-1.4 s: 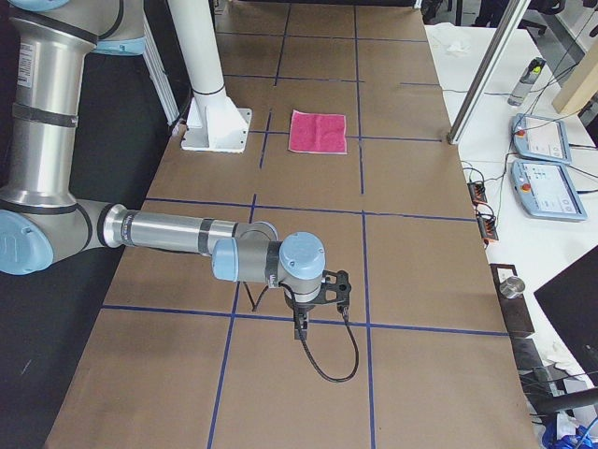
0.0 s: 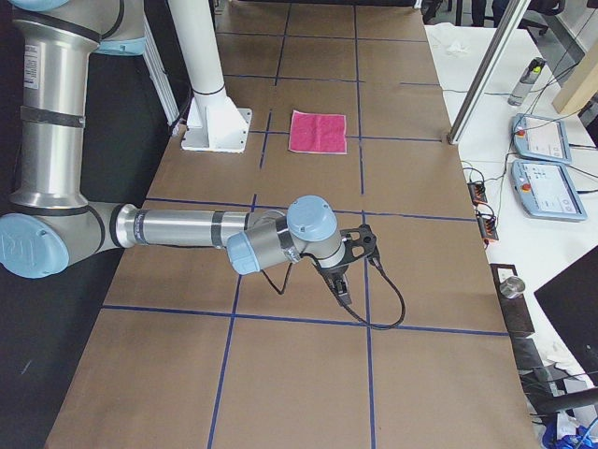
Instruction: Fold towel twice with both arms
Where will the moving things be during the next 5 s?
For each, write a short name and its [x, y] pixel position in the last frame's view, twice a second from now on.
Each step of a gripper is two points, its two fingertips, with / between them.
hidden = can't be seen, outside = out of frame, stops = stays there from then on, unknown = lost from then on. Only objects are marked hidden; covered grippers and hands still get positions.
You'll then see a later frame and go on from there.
robot's left gripper: outside [347, 7]/[340, 14] [336, 34]/[333, 42] [313, 73]/[312, 82] [298, 88]/[300, 98] [295, 101]/[298, 108] [295, 107]/[298, 113] [295, 110]/[298, 115] [293, 112]/[295, 116] stops
robot's right gripper: [338, 264]/[347, 296] [343, 230]/[353, 260] [340, 178]/[342, 204] [320, 150]/[320, 172] [305, 143]/[301, 161] [298, 134]/[292, 149] stops

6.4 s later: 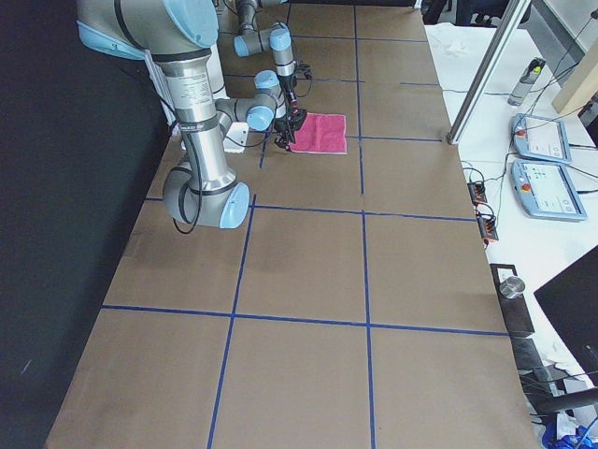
robot's left gripper: [293, 113]/[293, 113] [293, 113]/[293, 113] [293, 113]/[293, 113] [293, 113]/[293, 113] [293, 113]/[293, 113] [293, 113]/[293, 113] [293, 112]/[293, 112] [292, 104]/[292, 104] [289, 92]/[289, 92] [300, 98]/[300, 98] [312, 106]/[313, 106]
robot's right gripper: [293, 143]/[289, 151] [292, 145]/[288, 152] [292, 147]/[289, 152] [292, 147]/[290, 151] [292, 148]/[290, 152] [292, 149]/[290, 152] [292, 147]/[292, 147] [291, 128]/[291, 128] [289, 125]/[289, 125] [292, 136]/[292, 136] [301, 141]/[301, 141]

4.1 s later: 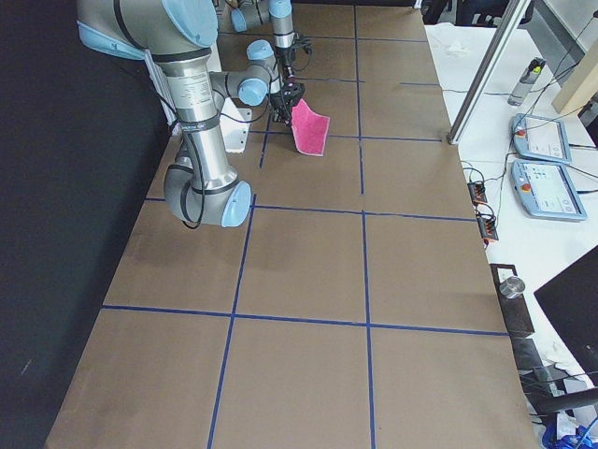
pink and grey towel: [309, 128] [309, 131] [311, 132] [314, 134] [317, 135] stops
robot's left gripper: [290, 93]/[291, 93] [303, 101]/[303, 101] [315, 108]/[315, 108] [328, 109]/[328, 110] [337, 104]/[339, 112] [328, 93]/[328, 104] [315, 102]/[316, 111] [313, 109]/[315, 116] [312, 111]/[314, 117] [309, 113]/[311, 119] [310, 116]/[311, 117]
robot's right gripper: [290, 128]/[289, 128] [293, 137]/[293, 137] [304, 142]/[304, 142] [319, 148]/[318, 148] [334, 139]/[330, 149] [340, 135]/[337, 152] [341, 148]/[343, 167] [341, 163]/[345, 183] stops

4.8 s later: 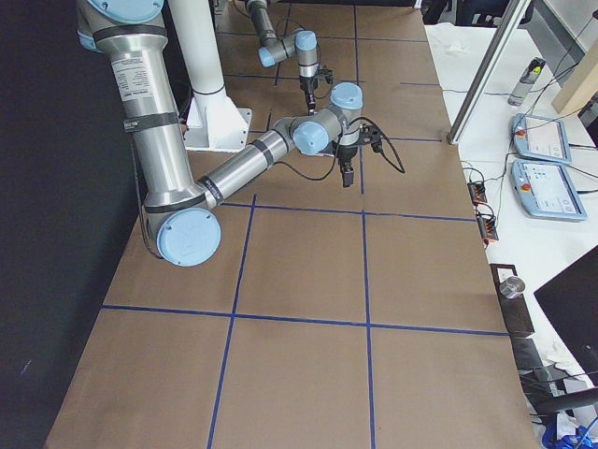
robot's left gripper: [310, 116]/[311, 118] [311, 116]/[311, 116] [314, 119]/[314, 119] [312, 135]/[312, 135] [307, 141]/[307, 142] [308, 139]/[309, 143] [320, 103]/[318, 116] [331, 55]/[325, 66] [340, 11]/[332, 21] outside outside
robot's right gripper: [341, 165]/[346, 186] [341, 166]/[346, 187] [340, 169]/[344, 190] [339, 170]/[344, 191] [338, 172]/[343, 193] [338, 172]/[342, 193] [339, 177]/[343, 198] [337, 207]/[345, 230] [320, 252]/[330, 280] [289, 286]/[292, 319] [286, 298]/[288, 332]

